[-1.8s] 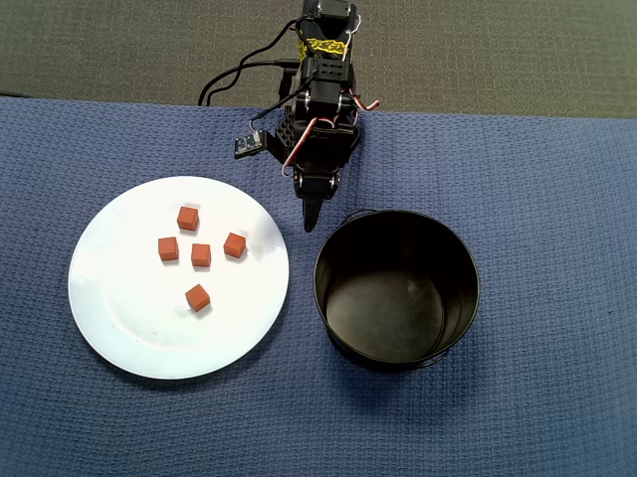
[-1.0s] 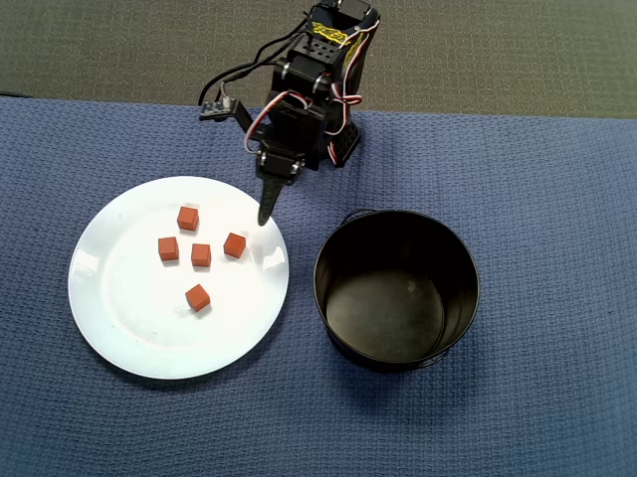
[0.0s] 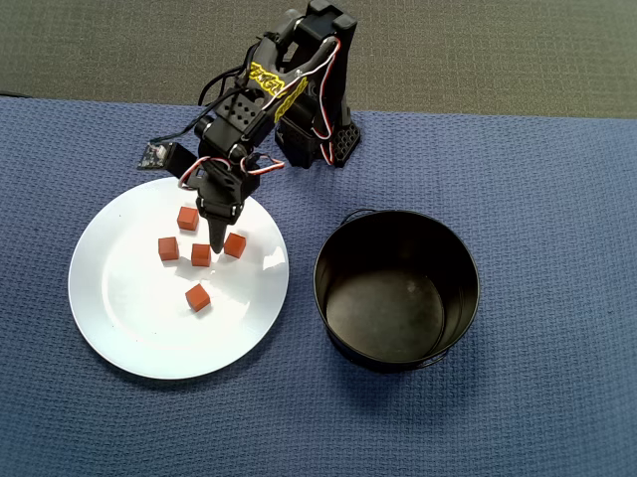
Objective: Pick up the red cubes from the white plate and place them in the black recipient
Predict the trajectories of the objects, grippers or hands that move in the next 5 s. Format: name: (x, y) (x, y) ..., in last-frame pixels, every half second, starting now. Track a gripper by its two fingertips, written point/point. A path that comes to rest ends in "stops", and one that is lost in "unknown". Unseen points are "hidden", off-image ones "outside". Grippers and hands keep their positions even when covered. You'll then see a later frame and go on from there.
red cube: (234, 244) (234, 244) (234, 244) (231, 235) (228, 224) (317, 261) (427, 317) stops
gripper: (232, 219)/(223, 243) (227, 230)/(220, 248) (241, 236)/(238, 251) (240, 241)/(240, 244) (237, 223)/(236, 226) (323, 259)/(323, 262) (323, 257)/(328, 280) (208, 233)/(211, 259) (203, 241)/(210, 265) (194, 238)/(194, 263) (199, 245)/(199, 265)

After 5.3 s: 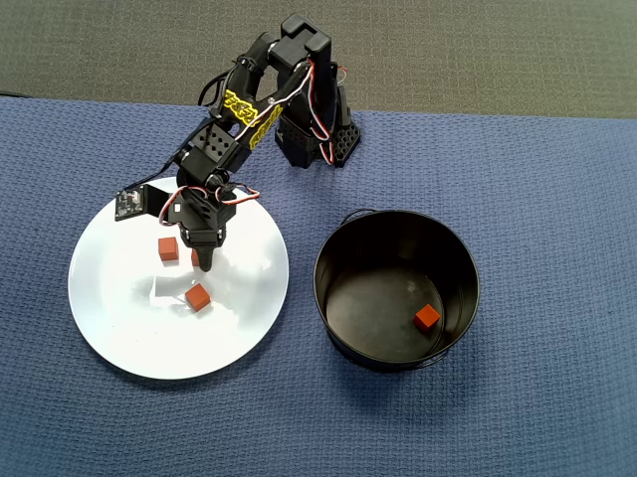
red cube: (201, 254) (201, 255) (201, 256) (201, 256) (201, 255) (216, 250) (310, 264) (408, 273) (395, 278) (387, 280) (387, 280)
gripper: (206, 246)/(206, 260) (206, 248)/(206, 259) (196, 253)/(196, 264) (196, 253)/(196, 264) (200, 251)/(200, 259) (200, 243)/(199, 246) (315, 267)/(315, 269) (350, 250)/(367, 274) (210, 254)/(201, 278) (196, 275)/(212, 298) (192, 286)/(207, 302)

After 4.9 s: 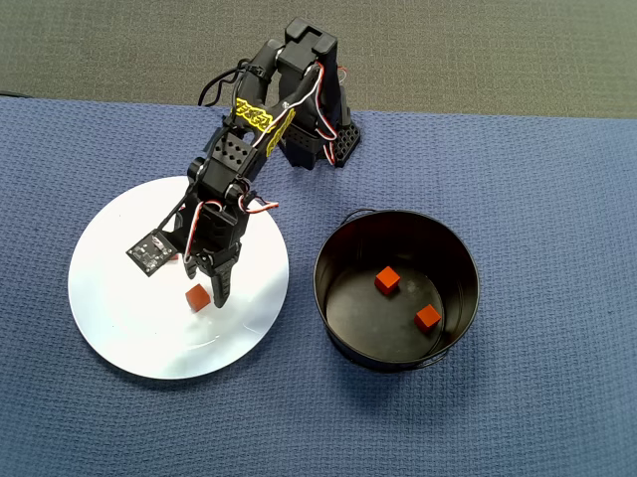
red cube: (198, 297) (198, 297) (198, 297) (188, 293) (305, 307) (408, 323) (412, 335) stops
gripper: (193, 284)/(209, 301) (197, 290)/(212, 305) (192, 298)/(200, 307) (185, 296)/(187, 299) (255, 261)/(256, 263) (325, 266)/(347, 290) (178, 234)/(179, 245) (159, 229)/(160, 257) (158, 232)/(160, 268) (163, 244)/(165, 273) (165, 248)/(166, 260)

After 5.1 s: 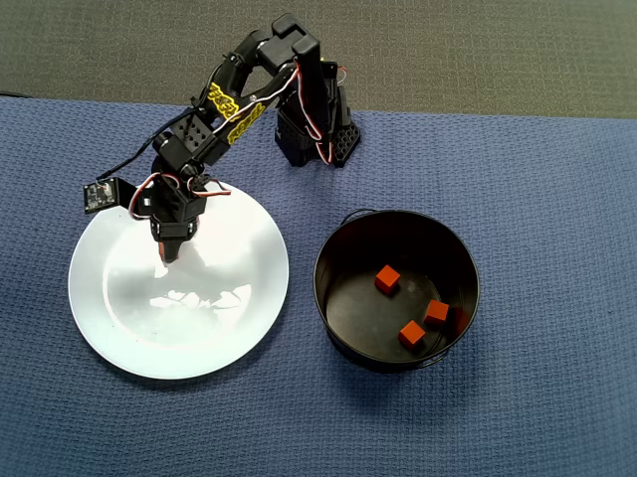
red cube: (387, 280) (387, 280) (387, 280) (389, 280) (397, 277) (406, 274) stops
red cube: (168, 248) (181, 245) (267, 263) (376, 282) (371, 306) (365, 329) (363, 339) stops
red cube: (188, 219) (188, 219) (188, 219) (188, 219) (188, 219) (188, 219) (188, 219) (188, 219) (187, 219) (194, 221) (260, 238)
gripper: (165, 247)/(166, 254) (164, 239)/(164, 242) (273, 269)/(273, 271) (367, 262)/(389, 286) (196, 245)/(195, 275) (192, 212)/(185, 240) (201, 206)/(200, 234) (189, 210)/(186, 235) (191, 213)/(189, 224) (186, 220)/(185, 223) (262, 246)/(262, 248)

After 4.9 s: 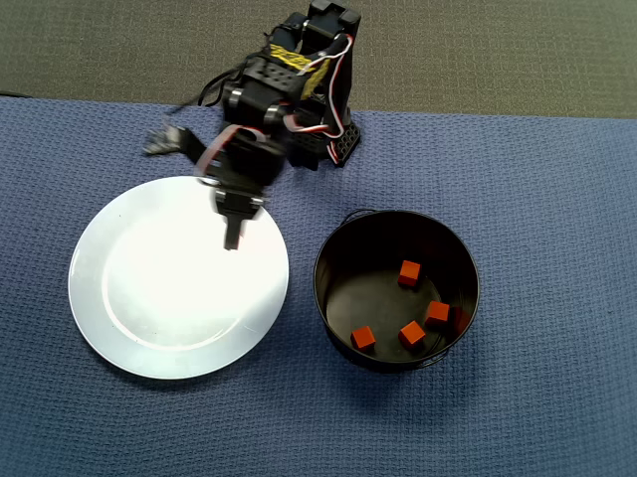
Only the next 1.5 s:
red cube: (234, 232) (365, 266) (384, 296) (398, 320)
gripper: (235, 238)/(234, 241) (358, 257)/(361, 264) (279, 229)/(281, 247) (285, 224)/(287, 236)

